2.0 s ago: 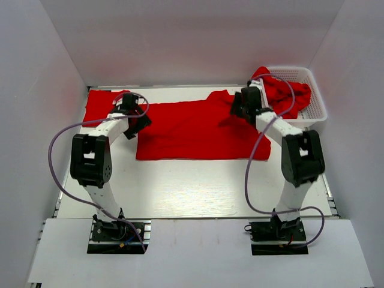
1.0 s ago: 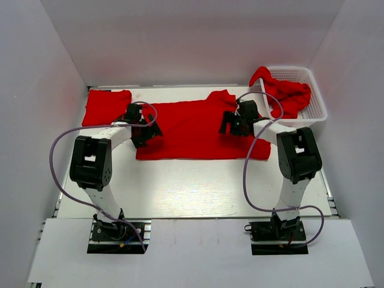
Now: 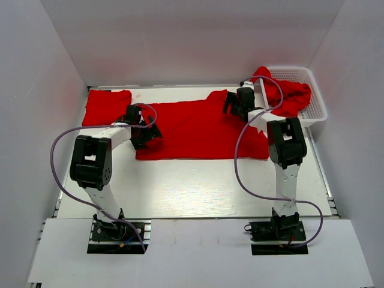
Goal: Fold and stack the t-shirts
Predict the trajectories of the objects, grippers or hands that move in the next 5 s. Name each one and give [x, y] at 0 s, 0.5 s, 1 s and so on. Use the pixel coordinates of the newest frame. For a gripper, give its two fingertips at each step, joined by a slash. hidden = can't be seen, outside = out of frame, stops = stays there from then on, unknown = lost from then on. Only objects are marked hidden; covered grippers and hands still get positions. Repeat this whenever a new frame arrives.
red t-shirt: [203, 129] [203, 130] [199, 152] [198, 159] [197, 161] [197, 161] [197, 161] [198, 159] [199, 156] [197, 158] [198, 165]
robot's left gripper: [146, 147]/[161, 138] [145, 147]/[160, 138] [138, 169]/[154, 160] [128, 146]/[146, 137] [125, 134]/[141, 126] [125, 135]/[140, 127] [135, 129]/[135, 129] [135, 127]/[135, 127] [135, 126]/[135, 126] [133, 130]/[133, 130] [131, 140]/[131, 140]
robot's right gripper: [225, 108]/[241, 111] [232, 127]/[248, 130] [233, 159]/[248, 165] [232, 140]/[249, 142] [229, 105]/[246, 107] [225, 114]/[240, 113] [228, 122]/[231, 122] [227, 111]/[227, 111] [228, 104]/[228, 104] [231, 117]/[231, 117] [239, 137]/[239, 137]

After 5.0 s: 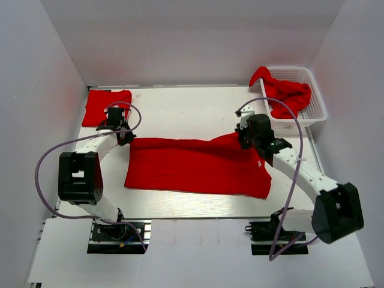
red t-shirt: [198, 166] [197, 169] [197, 169] [197, 169] [195, 169] [194, 169] [190, 161] [190, 150] [190, 148] [190, 148] [194, 138]
robot's left gripper: [131, 140]/[131, 140] [125, 147]/[130, 144] [112, 143]/[128, 131] [138, 151]/[153, 142] [135, 154]/[150, 146] [130, 158]/[146, 149] [134, 167]/[150, 159] [162, 185]/[178, 179] [165, 168]/[182, 167] [145, 142]/[164, 138] [134, 135]/[153, 130]
robot's right gripper: [239, 139]/[239, 139] [234, 162]/[237, 161] [224, 168]/[240, 162] [218, 168]/[235, 165] [219, 183]/[234, 181] [222, 175]/[239, 174] [218, 151]/[234, 154] [201, 111]/[214, 110] [202, 111]/[216, 107] [193, 125]/[209, 123] [196, 113]/[211, 113]

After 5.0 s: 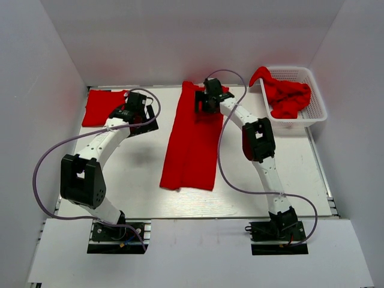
red t-shirt: [194, 137] [203, 131] [203, 131] [204, 132] [204, 133] [205, 134] [205, 124] [205, 120] [205, 117] stops
robot's left gripper: [135, 134]/[154, 129] [150, 137]/[168, 135] [159, 173]/[176, 173] [165, 174]/[181, 175] [179, 181]/[179, 181] [181, 179]/[181, 179] [189, 146]/[189, 146] [182, 120]/[182, 120] [184, 116]/[184, 116] [184, 115]/[184, 115] [175, 106]/[190, 107]
robot's right gripper: [197, 111]/[211, 111] [204, 101]/[219, 96] [220, 157]/[235, 156] [215, 177]/[229, 178] [222, 180]/[222, 180] [222, 178]/[222, 178] [221, 156]/[221, 156] [226, 135]/[226, 135] [226, 126]/[226, 126] [230, 121]/[230, 121] [224, 105]/[238, 108]

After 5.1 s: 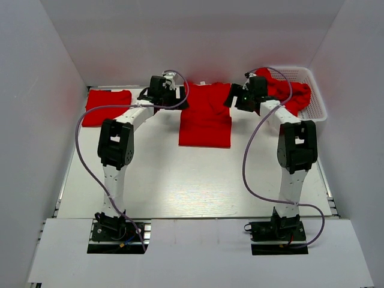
red t-shirt: [206, 115] [206, 115] [206, 115] [207, 118] [209, 131] [209, 134] [209, 128] [208, 125] [209, 122] [209, 123] [207, 134]
robot's left gripper: [174, 106]/[189, 106] [171, 134]/[186, 134] [174, 140]/[187, 141] [185, 143]/[185, 143] [184, 159]/[184, 159] [188, 138]/[188, 138] [188, 110]/[188, 110] [188, 106]/[188, 106] [180, 99]/[194, 96] [185, 105]/[199, 105] [192, 123]/[205, 124]
robot's right gripper: [224, 104]/[238, 107] [224, 135]/[238, 137] [221, 140]/[234, 143] [225, 144]/[225, 144] [232, 161]/[232, 161] [236, 148]/[236, 148] [237, 126]/[237, 126] [235, 116]/[235, 116] [229, 94]/[239, 99] [226, 101]/[238, 103] [216, 125]/[227, 127]

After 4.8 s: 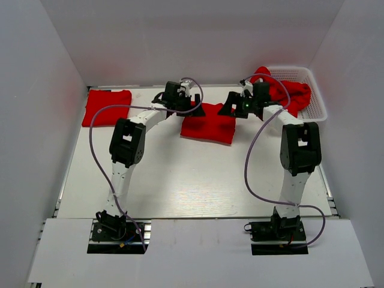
red t-shirt: [208, 123] [205, 148] [203, 155] [203, 157] [203, 156] [202, 152] [201, 148] [201, 144] [203, 144] [207, 145] [211, 145]
robot's left gripper: [191, 114]/[205, 115] [185, 145]/[199, 145] [169, 142]/[186, 142] [176, 144]/[182, 143] [179, 143]/[179, 143] [179, 126]/[179, 126] [171, 129]/[180, 128] [166, 125]/[182, 124] [173, 138]/[188, 138] [186, 142]/[191, 142] [194, 140]/[194, 140]
robot's right gripper: [218, 113]/[230, 115] [215, 146]/[226, 148] [219, 148]/[232, 148] [218, 142]/[231, 144] [223, 141]/[223, 141] [225, 131]/[225, 131] [219, 125]/[220, 125] [215, 114]/[228, 116] [224, 124]/[239, 124] [228, 129]/[244, 129] [234, 131]/[250, 132]

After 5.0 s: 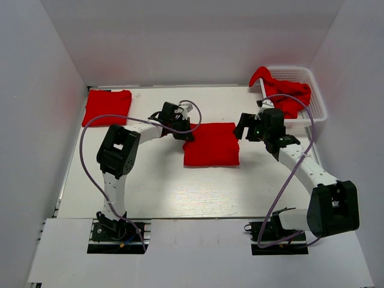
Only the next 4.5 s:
red t-shirt: [211, 145] [192, 126] [163, 113] [138, 106] [127, 101] [118, 96] [112, 97] [112, 102] [111, 105] [110, 105]
robot's left gripper: [194, 139]/[194, 139] [184, 113]/[184, 113] [157, 97]/[157, 97] [132, 89]/[132, 89] [120, 87]/[120, 87] [109, 80]/[109, 80] [97, 80]/[97, 80] [86, 90]/[95, 93] [75, 84]/[94, 87] [119, 95]/[137, 95]
robot's right gripper: [234, 131]/[251, 132] [236, 130]/[253, 131] [236, 129]/[253, 130] [235, 127]/[252, 129] [232, 125]/[248, 127] [230, 126]/[245, 128] [227, 122]/[242, 124] [224, 121]/[239, 124] [223, 123]/[238, 125] [226, 130]/[241, 132]

